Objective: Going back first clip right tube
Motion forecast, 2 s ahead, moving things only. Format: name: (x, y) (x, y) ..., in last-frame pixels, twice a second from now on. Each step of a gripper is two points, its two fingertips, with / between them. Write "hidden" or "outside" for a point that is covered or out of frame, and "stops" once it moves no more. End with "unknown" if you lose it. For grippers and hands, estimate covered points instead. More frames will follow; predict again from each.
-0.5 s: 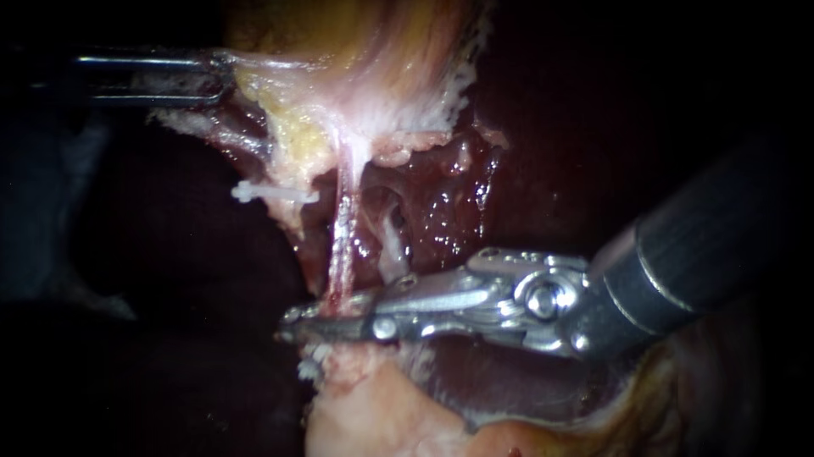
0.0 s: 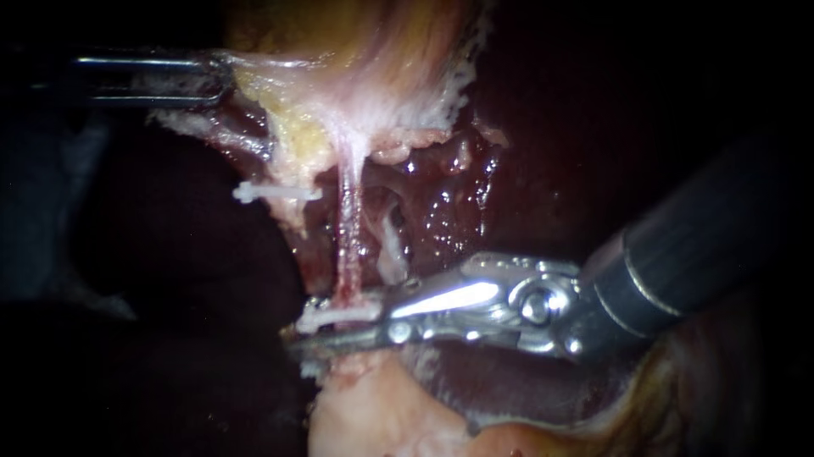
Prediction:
white surgical clip: (338, 316) (356, 298) (353, 301) (359, 301) (364, 301)
thin pink tissue tube: (348, 239) (360, 236) (360, 237) (369, 239) (378, 241)
left gripper: (237, 62)/(229, 95) (237, 62)/(229, 95) (240, 64)/(232, 97) (255, 74)/(248, 107) (271, 84)/(263, 117)
right gripper: (305, 307)/(286, 347) (345, 276)/(327, 340) (416, 243)/(412, 315) (453, 227)/(450, 303) (491, 211)/(488, 291)

